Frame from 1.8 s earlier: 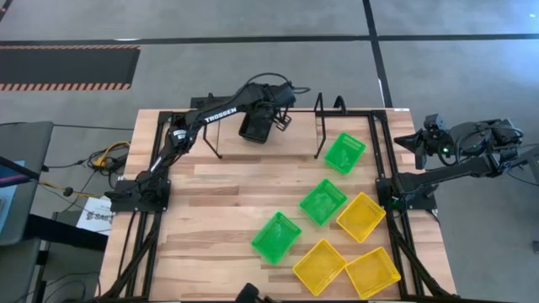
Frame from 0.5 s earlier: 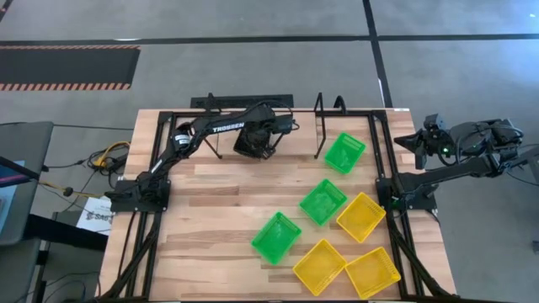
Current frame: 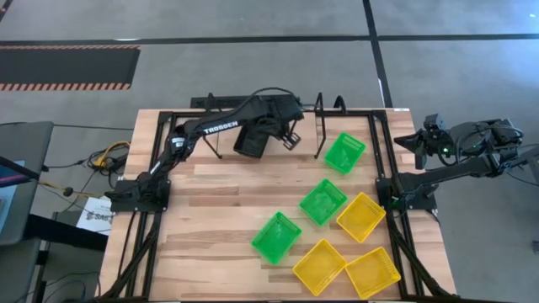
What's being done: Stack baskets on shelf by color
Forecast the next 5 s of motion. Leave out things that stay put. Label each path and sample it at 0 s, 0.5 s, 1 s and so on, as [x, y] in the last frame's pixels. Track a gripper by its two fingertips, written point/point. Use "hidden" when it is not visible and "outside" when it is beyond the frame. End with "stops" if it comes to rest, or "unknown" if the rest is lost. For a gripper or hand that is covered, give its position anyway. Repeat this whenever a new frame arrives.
black plastic basket: [253, 139] [251, 138] [247, 136] [243, 135] stops
robot's left gripper: [282, 131]/[282, 131] [285, 155]/[285, 155] [268, 140]/[268, 140] [264, 128]/[264, 128] [270, 121]/[270, 121] [270, 123]/[270, 123] [259, 128]/[259, 128] [258, 118]/[258, 118] [245, 103]/[245, 103] [244, 123]/[244, 123] [239, 184]/[239, 184]
robot's right gripper: [392, 141]/[392, 141] [392, 141]/[392, 141] [392, 141]/[392, 141] [392, 141]/[392, 141] [392, 142]/[392, 141] [393, 144]/[394, 144] [393, 143]/[394, 143] [394, 143]/[394, 143] [390, 145]/[390, 145] [377, 164]/[377, 164] [377, 168]/[377, 168]

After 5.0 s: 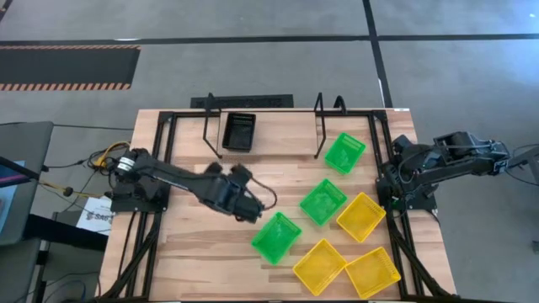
green plastic basket: [344, 152] [344, 152] [344, 152] [344, 152] [344, 152] [344, 153] [343, 153] [343, 155] [345, 151] [355, 126] [296, 123]
robot's left gripper: [239, 184]/[239, 184] [233, 206]/[233, 206] [230, 201]/[230, 201] stops
robot's right gripper: [377, 168]/[377, 168] [373, 169]/[373, 169] [358, 185]/[359, 184] [352, 169]/[361, 169] [348, 166]/[357, 168] [348, 161]/[356, 165] [349, 161]/[358, 165] [354, 165]/[356, 166] [348, 157]/[349, 157] [371, 128]/[371, 128] [308, 118]/[308, 117]

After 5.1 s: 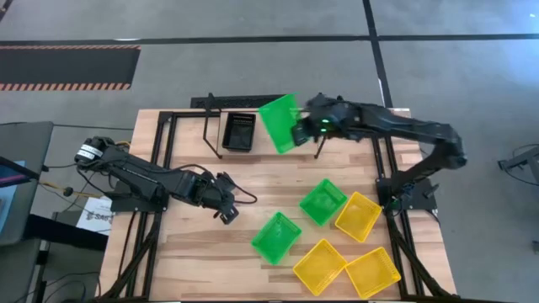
green plastic basket: [282, 124] [274, 130] [269, 131] [271, 129] [271, 130] [269, 132] stops
robot's right gripper: [297, 120]/[297, 120] [285, 126]/[286, 126] [279, 131]/[279, 131] [283, 126]/[283, 126] [280, 132]/[280, 132] [277, 133]/[280, 133] [277, 129]/[283, 128] [316, 168]/[322, 164] [342, 214]/[350, 211] [359, 238]/[367, 238] [355, 243]/[363, 240]

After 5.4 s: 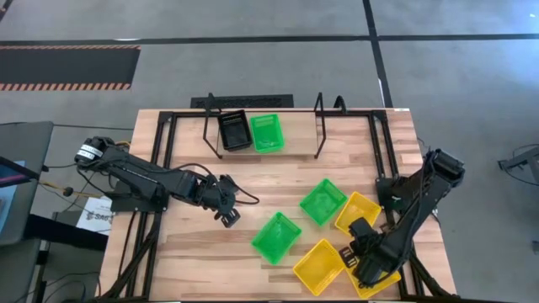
yellow plastic basket: [359, 216] [359, 216] [360, 215] [361, 214] [361, 214] [358, 210] [342, 193] [324, 166] [306, 139] [296, 125] [298, 129]
robot's right gripper: [355, 244]/[362, 240] [352, 244]/[359, 239] [348, 241]/[354, 236] [343, 237]/[348, 231] [343, 232]/[348, 226] [351, 231]/[352, 230] [332, 193]/[332, 193] [287, 125]/[287, 124] [291, 138]/[291, 138] [301, 132]/[301, 132] [302, 145]/[302, 145]

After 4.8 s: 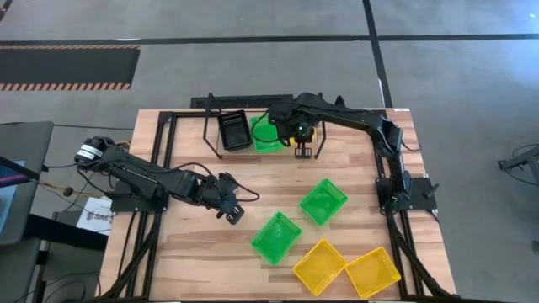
robot's right gripper: [304, 140]/[304, 140] [302, 148]/[302, 148] [302, 150]/[302, 148] [304, 150]/[304, 143] [294, 146]/[297, 139] [292, 170]/[296, 163] [339, 202]/[346, 198] [362, 248]/[371, 245] [381, 264]/[393, 261] stops

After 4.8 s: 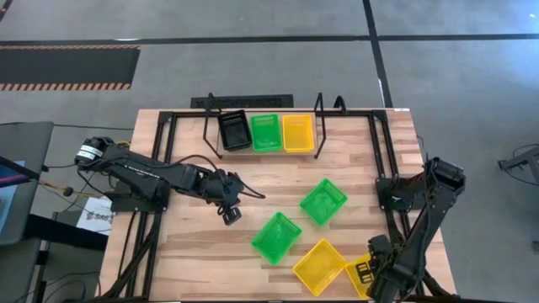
yellow plastic basket: [372, 273] [372, 273] [372, 273] [372, 273] [372, 272] [373, 271] [373, 270] [371, 268] [368, 267] [357, 257] [312, 202]
yellow plastic basket: [320, 267] [320, 267] [320, 267] [320, 267] [320, 267] [323, 268] [324, 267] [321, 263] [317, 258] [313, 254] [313, 254]
robot's right gripper: [380, 269]/[391, 266] [364, 265]/[372, 258] [367, 255]/[370, 246] [375, 255]/[376, 243] [374, 248]/[373, 236] [364, 250]/[362, 237] [367, 256]/[365, 244] [365, 261]/[362, 249] [365, 259]/[363, 248] [368, 251]/[368, 250] [322, 191]/[322, 190]

